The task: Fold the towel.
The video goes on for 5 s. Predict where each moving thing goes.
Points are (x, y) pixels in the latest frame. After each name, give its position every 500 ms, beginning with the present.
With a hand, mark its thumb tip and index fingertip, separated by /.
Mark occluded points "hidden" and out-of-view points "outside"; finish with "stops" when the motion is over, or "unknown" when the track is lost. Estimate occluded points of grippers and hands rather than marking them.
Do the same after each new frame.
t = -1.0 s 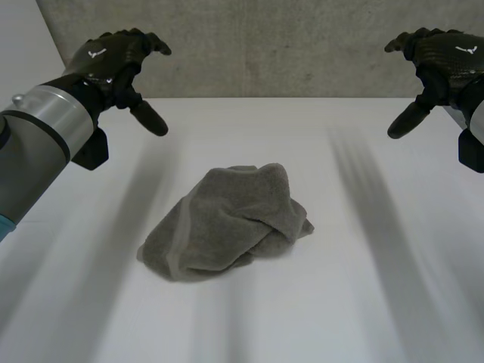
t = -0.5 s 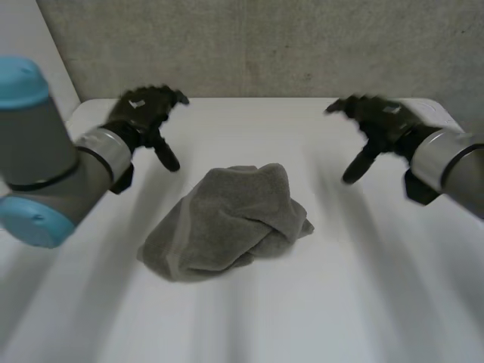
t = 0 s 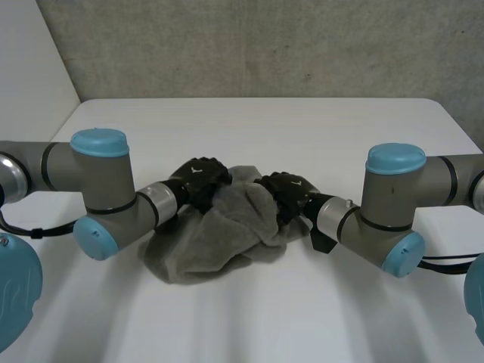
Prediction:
gray towel: (225, 225) (245, 243) (256, 252) (251, 218) (241, 160) (231, 102) (236, 173) (239, 216) stops
left hand: (207, 209)/(229, 180) (195, 240)/(215, 215) (185, 262)/(204, 238) (163, 226)/(181, 201) (133, 156)/(148, 131) (102, 87)/(114, 61) (126, 202)/(146, 166) (141, 272)/(164, 230) (142, 272)/(163, 232) (142, 272)/(163, 233) (144, 272)/(163, 238)
right hand: (281, 222)/(256, 184) (327, 269)/(294, 219) (334, 260)/(291, 203) (333, 210)/(293, 158) (343, 159)/(315, 117) (354, 107)/(337, 76) (339, 208)/(310, 168) (332, 265)/(299, 224) (338, 255)/(312, 226) (340, 259)/(308, 226) (355, 255)/(320, 218)

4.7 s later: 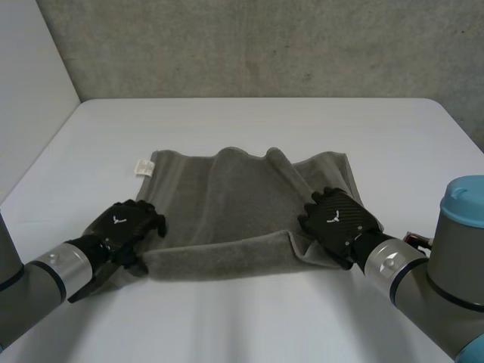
gray towel: (240, 216) (244, 214) (248, 213) (247, 212) (244, 212) (246, 213) (247, 213) (247, 214) (246, 212) (248, 208) (248, 97)
left hand: (142, 272)/(163, 233) (145, 272)/(164, 241) (148, 271)/(164, 250) (134, 243)/(147, 227) (114, 206)/(123, 194) (122, 218)/(132, 206) (122, 217)/(132, 206) (122, 218)/(132, 207) (123, 219)/(133, 208) (122, 219)/(131, 208) outside
right hand: (340, 264)/(301, 225) (364, 249)/(332, 212) (388, 234)/(363, 200) (396, 239)/(370, 207) (396, 259)/(363, 227) (370, 271)/(328, 233) (350, 255)/(319, 231) (350, 258)/(323, 238) (354, 263)/(328, 244) (375, 244)/(353, 228) outside

